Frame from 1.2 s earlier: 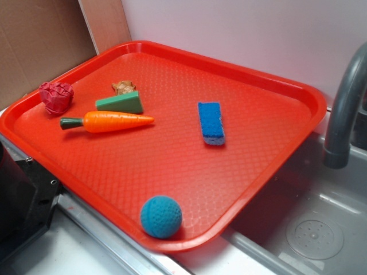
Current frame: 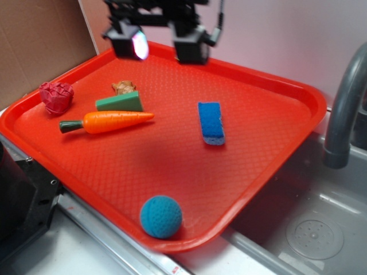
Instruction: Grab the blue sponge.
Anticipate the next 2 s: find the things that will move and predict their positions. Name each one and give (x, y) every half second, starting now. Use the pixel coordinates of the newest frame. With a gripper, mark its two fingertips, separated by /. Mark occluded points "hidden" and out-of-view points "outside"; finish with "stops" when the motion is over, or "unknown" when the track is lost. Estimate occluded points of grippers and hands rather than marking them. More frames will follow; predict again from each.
blue sponge: (211, 123) (201, 125) (191, 127) (143, 87) (70, 19)
robot's right gripper: (147, 63)/(195, 65) (179, 110)/(224, 111) (193, 126)/(226, 128) (171, 84)/(200, 92) (94, 15)/(117, 25)

